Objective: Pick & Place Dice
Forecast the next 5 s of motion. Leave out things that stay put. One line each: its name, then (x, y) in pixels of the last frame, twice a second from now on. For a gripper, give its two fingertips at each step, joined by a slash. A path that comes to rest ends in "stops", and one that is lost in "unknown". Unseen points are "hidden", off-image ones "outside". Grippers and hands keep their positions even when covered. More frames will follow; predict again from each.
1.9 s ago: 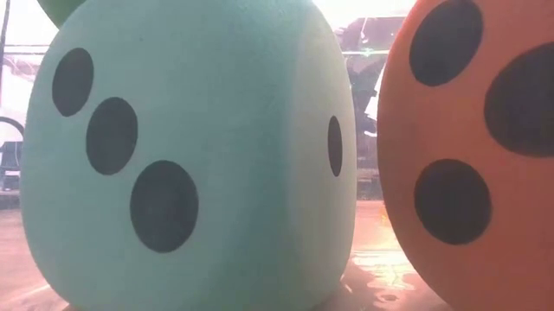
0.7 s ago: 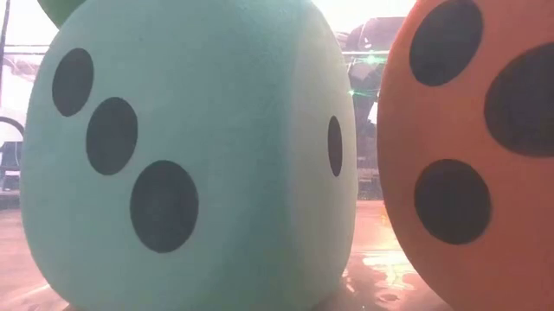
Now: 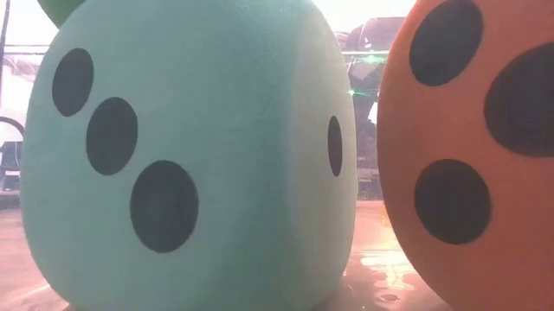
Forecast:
robot gripper: (290, 194)/(338, 194) (293, 194)/(333, 194) (295, 176)/(337, 176) (297, 158)/(340, 158) (306, 135)/(351, 135) (324, 105)/(372, 105) (336, 86)/(388, 86) (338, 86)/(394, 86) (340, 86)/(397, 86) (340, 86)/(397, 86) outside

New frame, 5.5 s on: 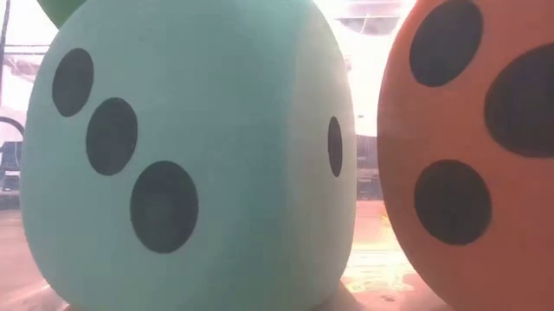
teal foam die: hidden hidden hidden hidden hidden (426, 6) (431, 12) (426, 19) stops
orange foam die: (511, 143) (511, 143) (511, 143) (511, 143) (522, 143) (531, 143) stops
robot gripper: outside outside outside outside outside outside outside outside (251, 69)/(325, 69) (254, 82)/(325, 82) (255, 96)/(325, 96)

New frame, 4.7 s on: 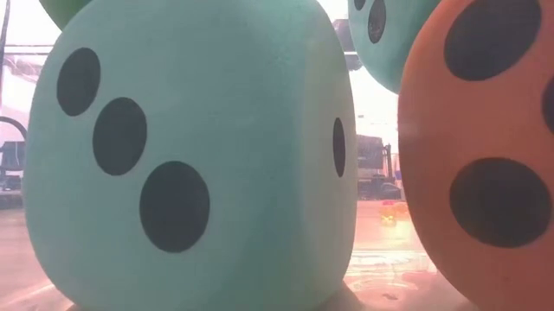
robot gripper: (255, 91)/(325, 91) (255, 99)/(325, 99) (255, 104)/(325, 104) (255, 110)/(325, 110) (255, 123)/(325, 123) (258, 137)/(325, 137) (260, 150)/(325, 150) (260, 161)/(325, 161) (260, 169)/(325, 169) (260, 181)/(325, 181) (260, 181)/(325, 181)

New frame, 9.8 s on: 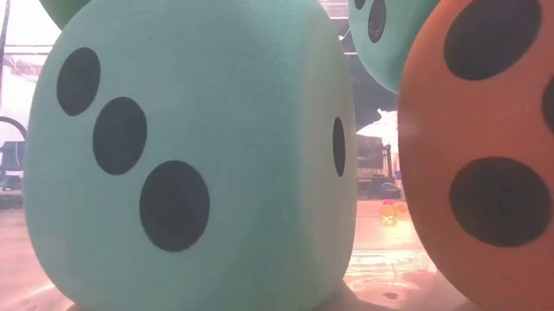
robot gripper: (260, 190)/(325, 190) (260, 190)/(325, 190) (260, 190)/(325, 190) (260, 190)/(325, 190) (260, 190)/(325, 190) (260, 190)/(325, 190) (260, 190)/(325, 190) (264, 190)/(320, 190) (264, 160)/(320, 160) (260, 95)/(320, 95) (255, 30)/(320, 30)

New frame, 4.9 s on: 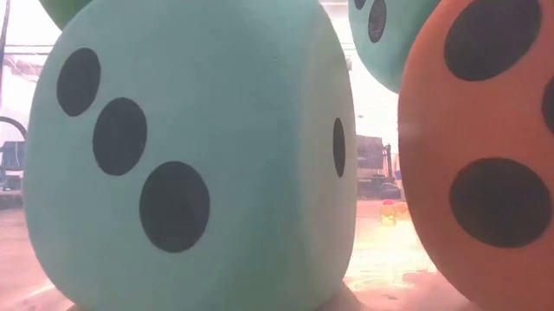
teal foam die: (426, 19) (426, 19) (426, 19) (427, 21) (428, 22) (428, 22) (428, 22) (426, 31) (426, 31) (394, 35) (402, 27)
orange foam die: (530, 143) (530, 143) (530, 143) (531, 143) (532, 143) (532, 143) (532, 143) (518, 141) (518, 141) (489, 138) (518, 142)

